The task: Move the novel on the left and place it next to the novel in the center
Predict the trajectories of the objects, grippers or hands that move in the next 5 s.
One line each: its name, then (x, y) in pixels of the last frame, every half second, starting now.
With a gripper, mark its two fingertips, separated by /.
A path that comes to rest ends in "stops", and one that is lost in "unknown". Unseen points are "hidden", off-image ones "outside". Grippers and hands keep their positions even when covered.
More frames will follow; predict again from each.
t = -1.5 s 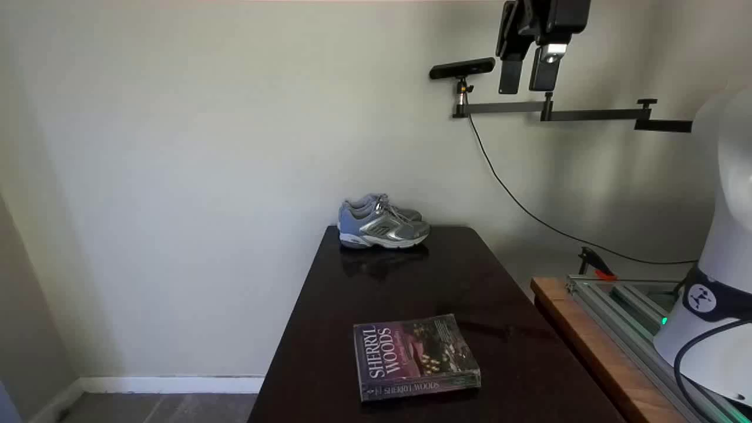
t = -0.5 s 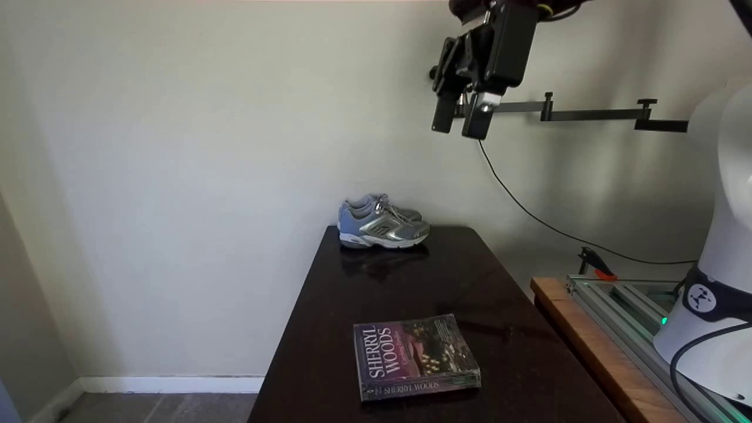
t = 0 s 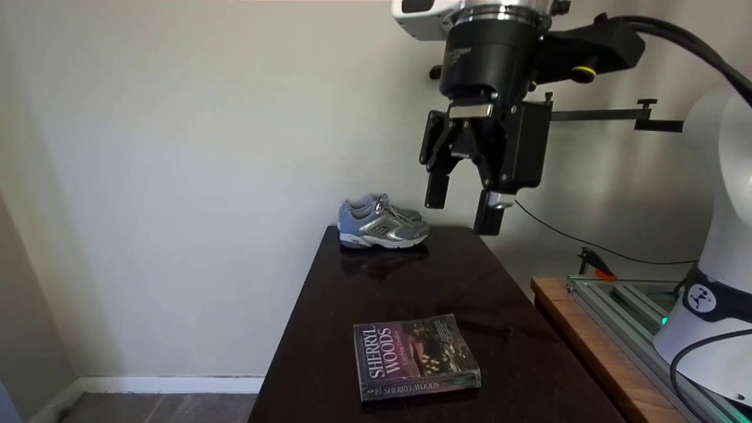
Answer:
gripper: (434, 206)/(479, 231) (427, 240)/(478, 274) (422, 239)/(470, 273) (402, 261)/(460, 308) (385, 328)/(455, 399) (364, 384)/outside (328, 410)/outside outside outside outside outside

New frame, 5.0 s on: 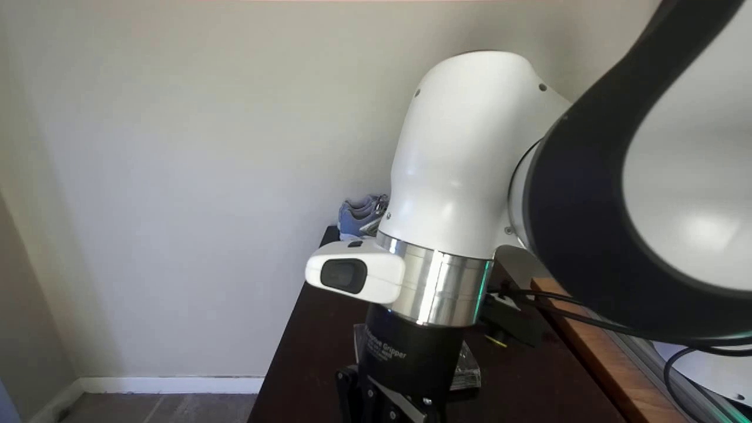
white Avery Corman novel: hidden hidden hidden hidden (411, 422) (420, 420) (433, 418) stops
gripper: outside outside outside outside outside (443, 421)/(443, 421) (465, 414)/(466, 414) (471, 412)/(471, 412) (471, 412)/(471, 413) (472, 420)/(473, 421) (449, 405)/(450, 406)

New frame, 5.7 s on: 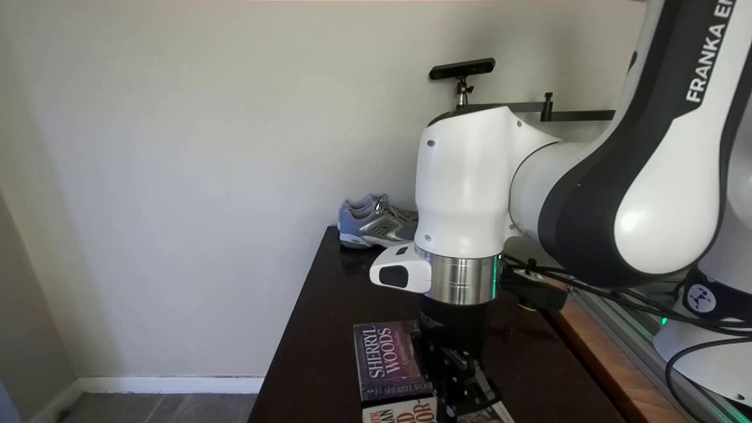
purple Sherryl Woods novel: (416, 356) (416, 356) (416, 356) (415, 354) (418, 346) (421, 338) (425, 330) (428, 323) stops
white Avery Corman novel: (438, 417) (425, 416) (416, 413) (409, 412) (418, 406) (426, 399) (438, 392) (447, 389) stops
gripper: (444, 420)/(445, 420) (426, 413)/(426, 413) (396, 402)/(396, 402) (381, 400)/(382, 401) (384, 401)/(384, 402) (389, 387)/(390, 387) (419, 362)/(419, 362) (440, 343)/(440, 344) (435, 328)/(435, 328) (451, 360)/(451, 360) (473, 393)/(474, 393)

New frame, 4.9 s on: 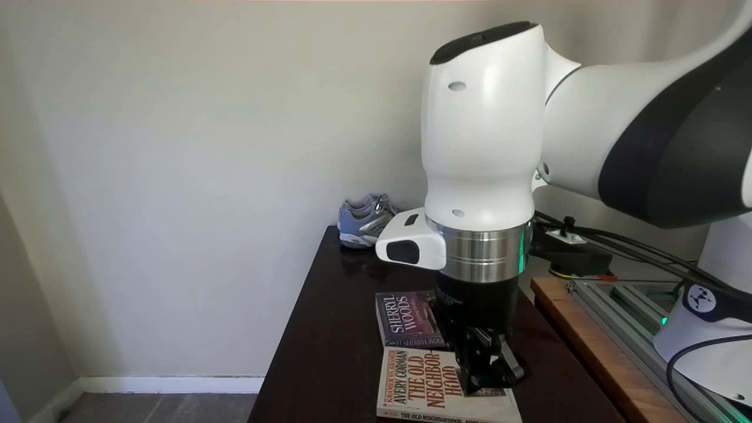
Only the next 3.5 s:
purple Sherryl Woods novel: (429, 320) (429, 320) (429, 320) (420, 313) (412, 308) (411, 306) stops
white Avery Corman novel: (447, 389) (446, 387) (444, 383) (428, 365) (427, 357) stops
gripper: (468, 385)/(469, 385) (483, 414)/(484, 415) (488, 412)/(489, 412) (475, 381)/(475, 381) (483, 369)/(483, 369) (475, 357)/(475, 358) (458, 312)/(459, 313) (470, 255)/(481, 273)

